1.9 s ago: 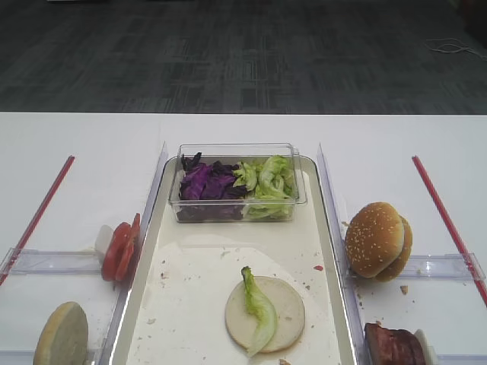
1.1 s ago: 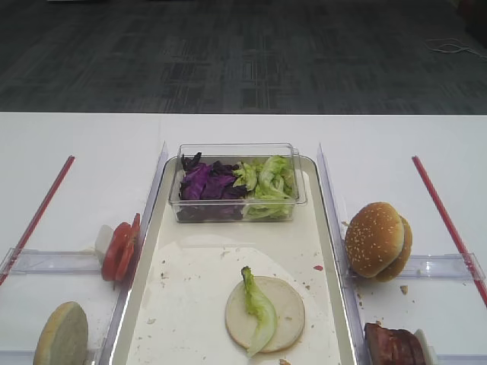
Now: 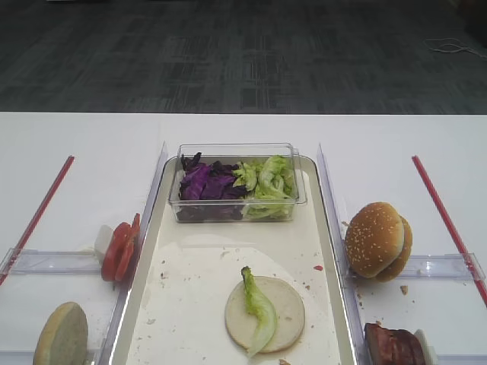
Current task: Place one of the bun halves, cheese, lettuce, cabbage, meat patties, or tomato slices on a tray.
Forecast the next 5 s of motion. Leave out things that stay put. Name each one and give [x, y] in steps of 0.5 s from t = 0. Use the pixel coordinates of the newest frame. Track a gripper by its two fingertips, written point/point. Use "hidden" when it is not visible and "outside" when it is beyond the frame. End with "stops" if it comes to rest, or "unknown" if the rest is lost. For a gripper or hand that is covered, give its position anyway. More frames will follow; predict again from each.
robot's left gripper: outside outside outside outside/[24, 148] [18, 150]/[49, 150] [74, 168]/[105, 168] [112, 191]/[143, 191] [118, 208]/[148, 208] [126, 229]/[152, 230] [127, 243]/[152, 244] [121, 244]/[145, 245]

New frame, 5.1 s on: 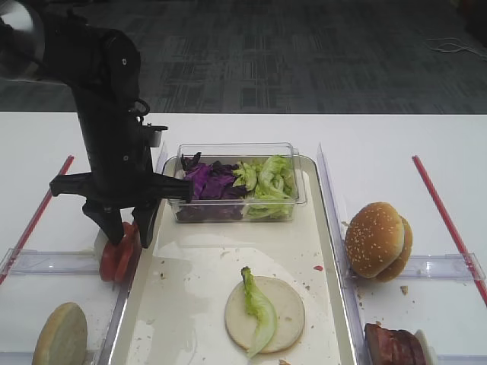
red tomato slice: [128, 248] [128, 248] [127, 248] [126, 249] [124, 249] [123, 245] [132, 230] [143, 212] [150, 219] [168, 261] [215, 283]
robot's left gripper: [121, 244]/[145, 245] [121, 244]/[145, 245] [123, 255]/[145, 256] [128, 253]/[134, 253] [130, 253]/[132, 253] [131, 249]/[133, 249] [133, 240]/[135, 240] [137, 213]/[139, 213] [155, 224]/[157, 223] [178, 283]/[180, 283] [236, 274]/[238, 273]

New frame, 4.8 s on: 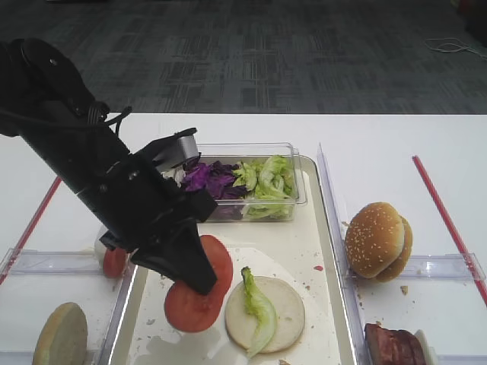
red tomato slice: [199, 284] [239, 283] [261, 286] [265, 292] [264, 297] [263, 298] [262, 304] [260, 308] stops
robot's left gripper: [209, 292]/[211, 292] [257, 277]/[258, 276] [271, 299]/[272, 298] [273, 303]/[275, 302] [271, 305]/[277, 301] [270, 306]/[277, 301] [267, 309]/[281, 299] [262, 310]/[277, 300] [265, 316]/[281, 307] [263, 312]/[279, 303] [256, 313]/[273, 306]

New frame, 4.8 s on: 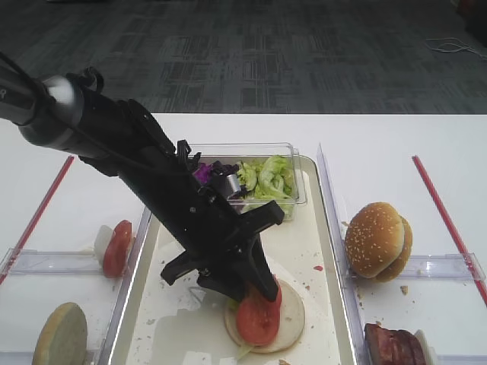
red tomato slice: [259, 310] [257, 311] [256, 311] [253, 311] stops
robot's left gripper: [260, 311]/[276, 303] [253, 318]/[270, 311] [250, 317]/[267, 310] [232, 295]/[250, 292] [221, 266]/[239, 264] [200, 249]/[218, 249] [175, 233]/[192, 236] [108, 180]/[126, 180] [53, 153]/[73, 153] outside/[27, 206] outside

